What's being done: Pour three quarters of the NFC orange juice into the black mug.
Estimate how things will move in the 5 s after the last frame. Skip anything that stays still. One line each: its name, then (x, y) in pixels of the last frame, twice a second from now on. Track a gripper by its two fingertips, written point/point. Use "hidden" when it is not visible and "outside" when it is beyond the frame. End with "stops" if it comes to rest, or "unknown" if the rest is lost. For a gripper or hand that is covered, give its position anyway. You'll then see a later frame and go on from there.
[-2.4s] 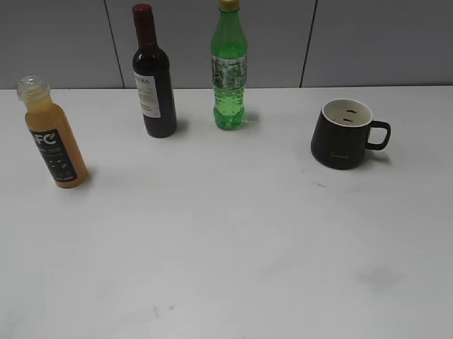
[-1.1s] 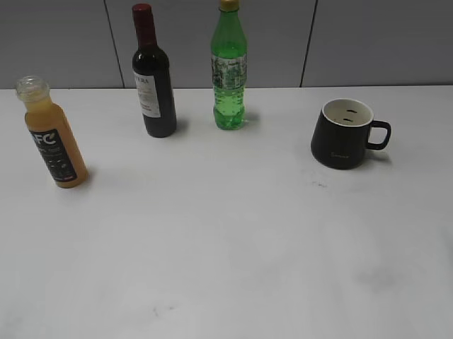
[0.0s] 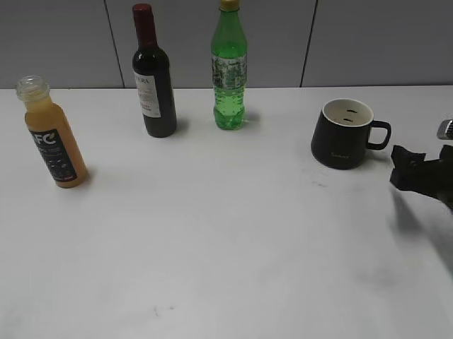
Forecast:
black mug: (345, 134) (345, 134) (345, 134) (345, 135) (344, 137) (315, 139) (232, 159) (196, 208) (198, 209) stops
robot's right gripper: (411, 151)/outside (395, 142)/(435, 145) (388, 137)/(426, 140) (383, 129)/(418, 132) (389, 126)/(391, 126) (368, 110)/(370, 110) (258, 122)/(260, 121) (234, 166)/(236, 165) (238, 165)/(241, 163) (238, 176)/(252, 168) (240, 192)/(276, 173)

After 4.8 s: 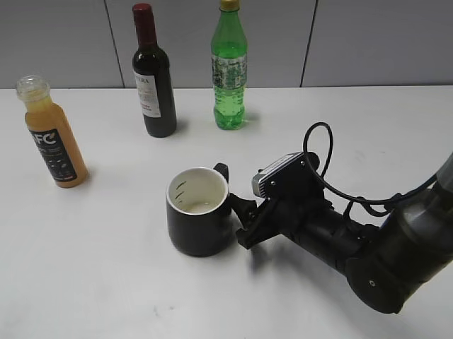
robot's right gripper: (236, 187)/(265, 171) (244, 194)/(280, 175) (258, 158)/(300, 138) (306, 254)/(346, 227) (368, 257)/(411, 224) outside outside outside stops

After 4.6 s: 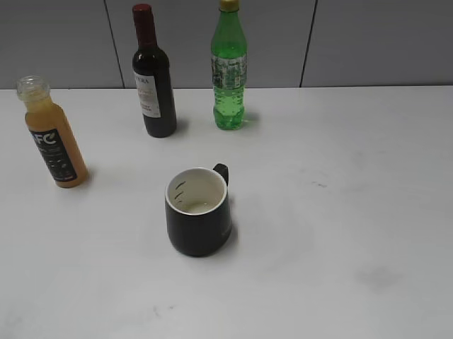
robot's left gripper: outside outside outside outside outside outside outside outside/(41, 146) (21, 141)/(64, 148) (39, 141)/(78, 147) (52, 131)/(88, 137)

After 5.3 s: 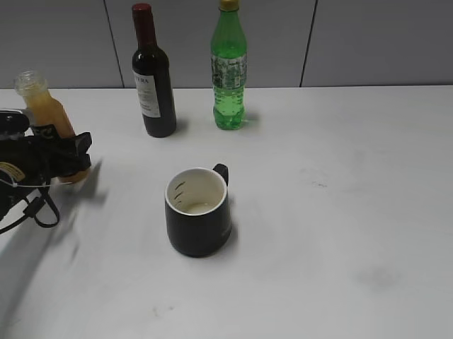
NFC orange juice bottle: (54, 130) (58, 131) (70, 125) (106, 130) (133, 140) (139, 144) (144, 148) (144, 140) (144, 129) (147, 129) (148, 131)
robot's left gripper: (60, 132)/(87, 137) (63, 132)/(89, 137) (72, 125)/(97, 132) (120, 133)/(143, 146) (142, 142)/(162, 160) (146, 143)/(164, 163) (148, 140)/(162, 165) (144, 121)/(156, 149) (147, 101)/(157, 130) stops

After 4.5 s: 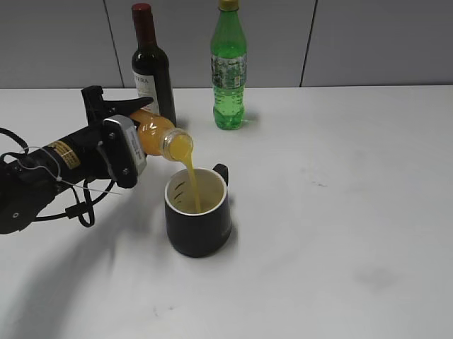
NFC orange juice bottle: (147, 129) (148, 131) (149, 132) (150, 133) (150, 133) (150, 132) (147, 127) (146, 122) (144, 118) stops
robot's left gripper: (149, 100)/(156, 128) (150, 100)/(155, 128) (151, 100)/(155, 128) (151, 100)/(154, 127) (151, 99)/(154, 126) (151, 99)/(154, 126) (149, 96)/(152, 123) (144, 83)/(148, 111) stops

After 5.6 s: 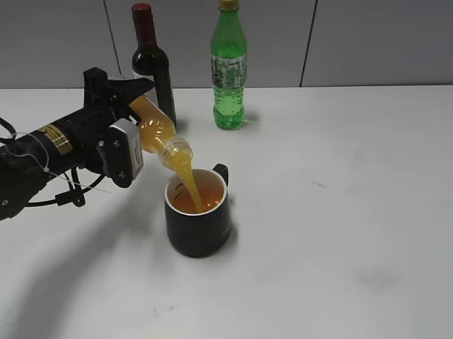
NFC orange juice bottle: (149, 122) (148, 121) (149, 121) (149, 120) (148, 120) (146, 122) (136, 113) (106, 101) (72, 93) (65, 94) (76, 105)
robot's left gripper: (150, 84)/(150, 110) (149, 83)/(149, 108) (149, 82)/(148, 107) (149, 80)/(147, 104) (149, 79)/(147, 104) (148, 84)/(151, 111) (142, 97)/(159, 124) (118, 98)/(144, 108) (73, 99)/(100, 104) (72, 99)/(98, 103) (81, 111)/(106, 116)

